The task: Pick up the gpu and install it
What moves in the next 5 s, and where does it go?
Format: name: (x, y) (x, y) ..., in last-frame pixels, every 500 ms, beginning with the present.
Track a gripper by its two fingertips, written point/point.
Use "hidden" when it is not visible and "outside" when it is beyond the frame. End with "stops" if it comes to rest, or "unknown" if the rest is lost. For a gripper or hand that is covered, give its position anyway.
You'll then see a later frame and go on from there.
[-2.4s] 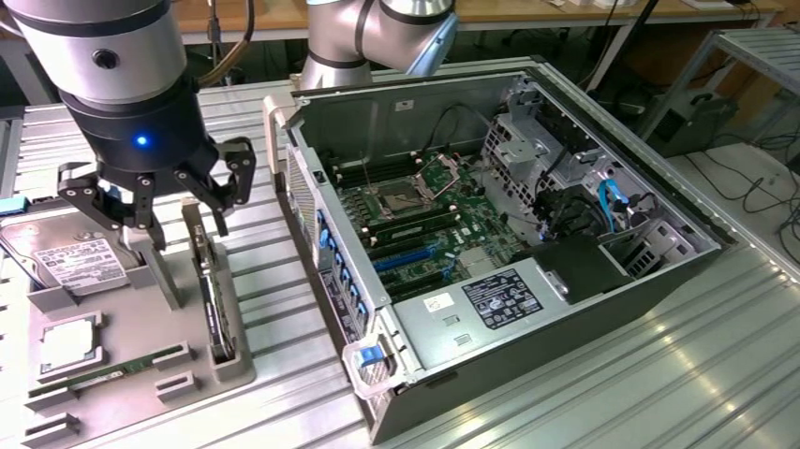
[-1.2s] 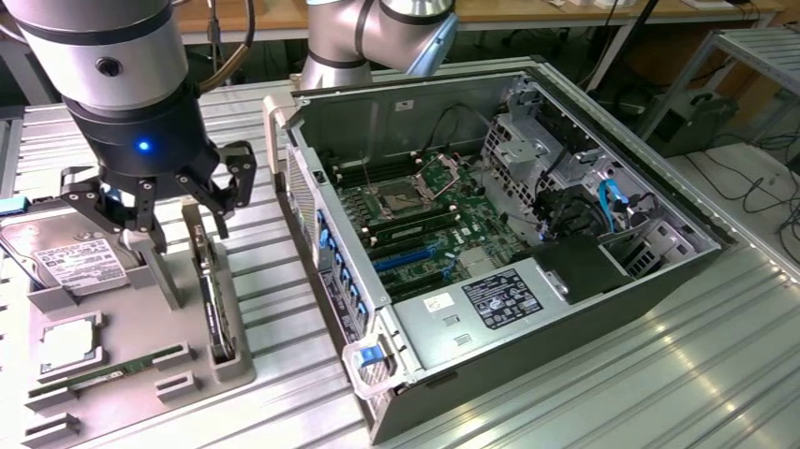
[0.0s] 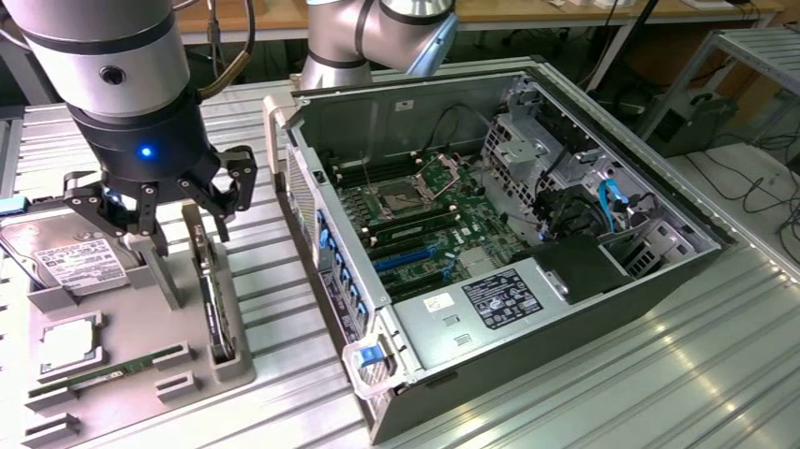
gripper: (222, 237)/(168, 250) (222, 238)/(168, 251) (223, 240)/(169, 252) (223, 241)/(169, 253) (223, 242)/(170, 255) (224, 243)/(170, 256) (224, 244)/(171, 257) (224, 246)/(171, 258) (225, 248)/(171, 261) (225, 251)/(172, 265) (226, 254)/(173, 268)

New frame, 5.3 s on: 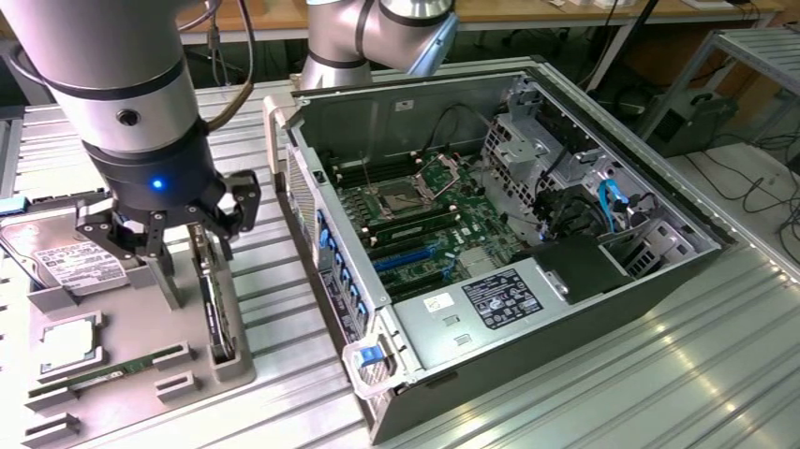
gripper: (226, 256)/(173, 270) (227, 259)/(174, 272) (227, 261)/(175, 275) (228, 264)/(176, 278) (228, 267)/(177, 281) (229, 270)/(178, 284) (229, 273)/(179, 287) (230, 275)/(179, 289) (231, 278)/(181, 292) stops

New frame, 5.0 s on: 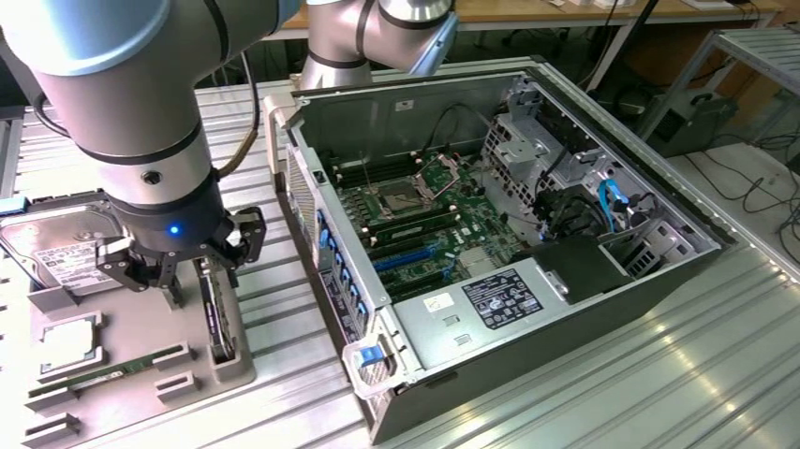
gripper: (232, 283)/(183, 297) (233, 286)/(184, 300) (233, 288)/(185, 302) (234, 291)/(186, 305) (235, 294)/(187, 308) (236, 298)/(189, 312) (237, 302)/(191, 316) (235, 304)/(193, 317) (231, 306)/(198, 315) stops

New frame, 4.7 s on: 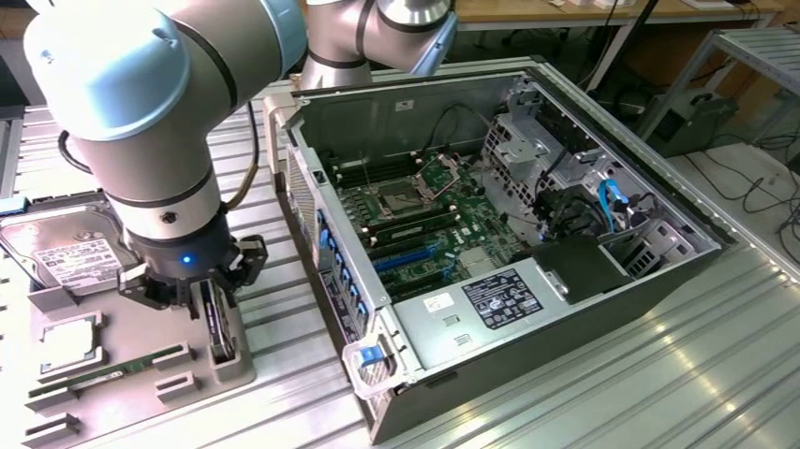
slim graphics card: (211, 291) (211, 291) (211, 291) (211, 291) (211, 291) (211, 291) (210, 288) (208, 283) (205, 276) stops
gripper: (230, 303)/(198, 313) (230, 303)/(199, 313) (225, 306)/(205, 312) (224, 306)/(207, 312) (225, 306)/(207, 311) (225, 306)/(207, 311) (223, 302)/(206, 307) (221, 295)/(203, 301) (218, 288)/(200, 293) stops

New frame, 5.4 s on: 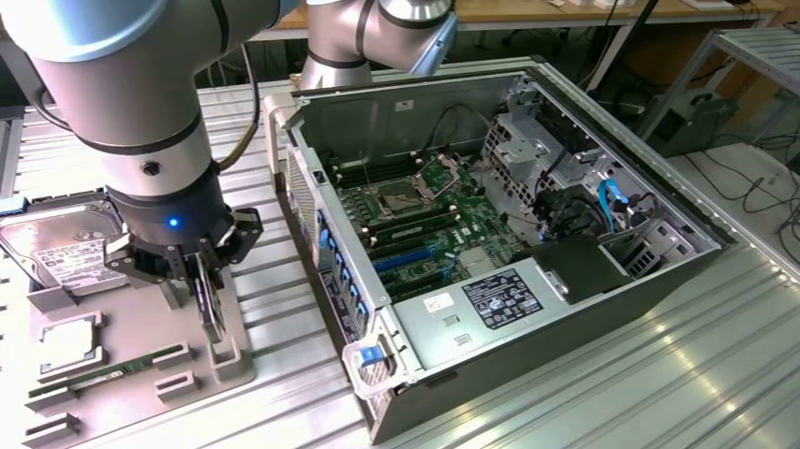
slim graphics card: (202, 271) (202, 269) (201, 268) (201, 266) (200, 265) (200, 264) (199, 262) (198, 260) (197, 257) stops
gripper: (217, 284)/(198, 289) (216, 282)/(197, 287) (216, 281)/(197, 287) (216, 281)/(197, 286) (215, 280)/(196, 285) (215, 278)/(196, 283) (214, 276)/(195, 281) (213, 274)/(194, 279) (213, 271)/(193, 276) stops

